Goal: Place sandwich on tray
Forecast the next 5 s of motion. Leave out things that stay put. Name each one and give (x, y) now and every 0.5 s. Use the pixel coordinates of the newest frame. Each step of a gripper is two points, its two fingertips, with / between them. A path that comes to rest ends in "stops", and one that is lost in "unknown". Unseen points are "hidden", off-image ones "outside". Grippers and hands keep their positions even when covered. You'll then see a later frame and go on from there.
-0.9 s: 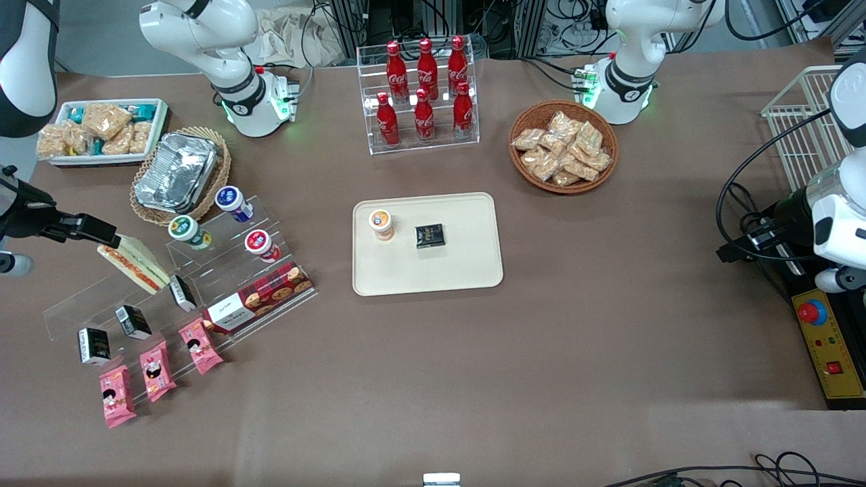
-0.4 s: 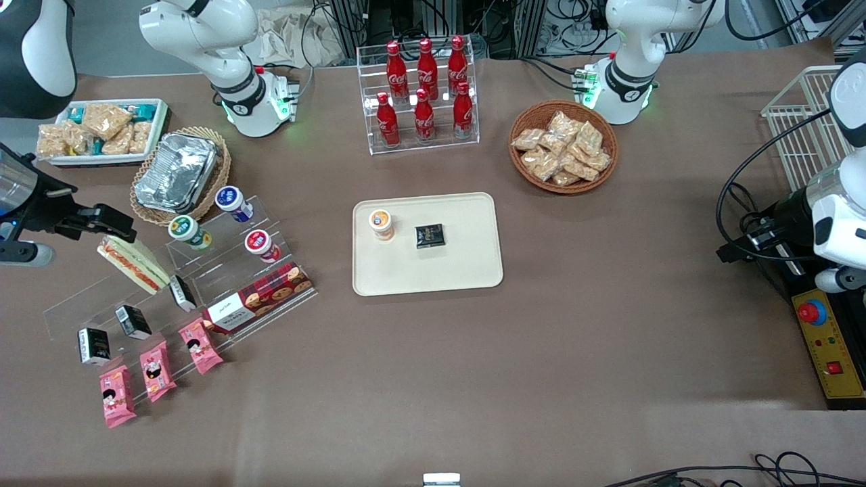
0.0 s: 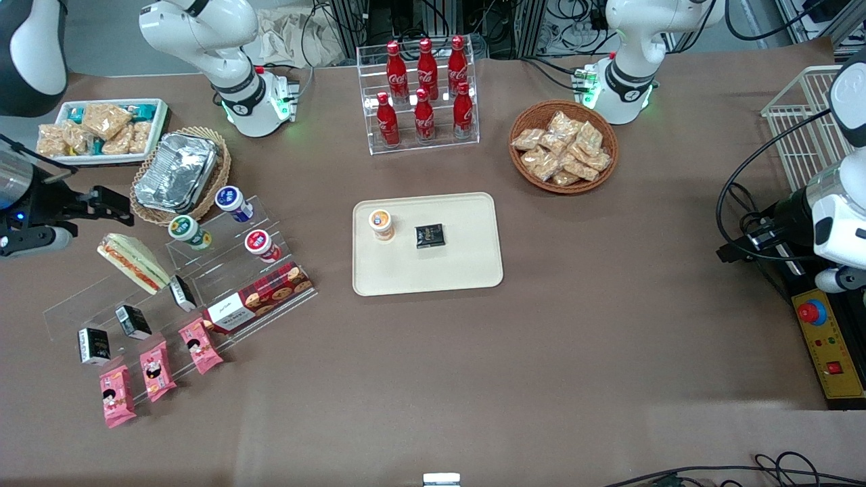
wrapped sandwich: (134, 262) (134, 262) (134, 262) (134, 262) (130, 263) (117, 266) (105, 268) (145, 264) (266, 251) (324, 254) (378, 258)
gripper: (80, 231)/(131, 221) (66, 233)/(113, 214) (73, 243)/(117, 222) (82, 261)/(123, 237) (108, 264)/(143, 241) (122, 264)/(144, 248) (111, 269)/(120, 262) (110, 259)/(117, 251) (244, 249)/(247, 240) (353, 248)/(354, 240) (406, 251)/(407, 244)

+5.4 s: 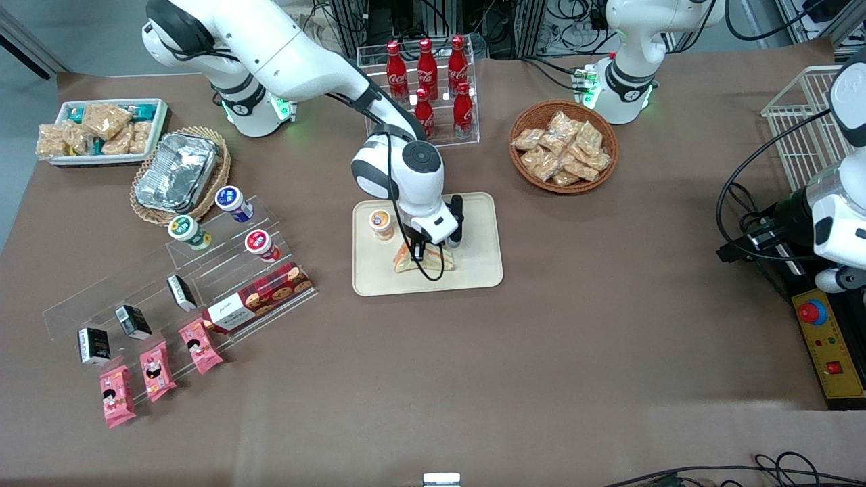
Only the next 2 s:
gripper: (418, 258)/(419, 252) (419, 268)/(420, 255) (401, 271)/(410, 241) (334, 266)/(362, 237) (175, 282)/(226, 265)

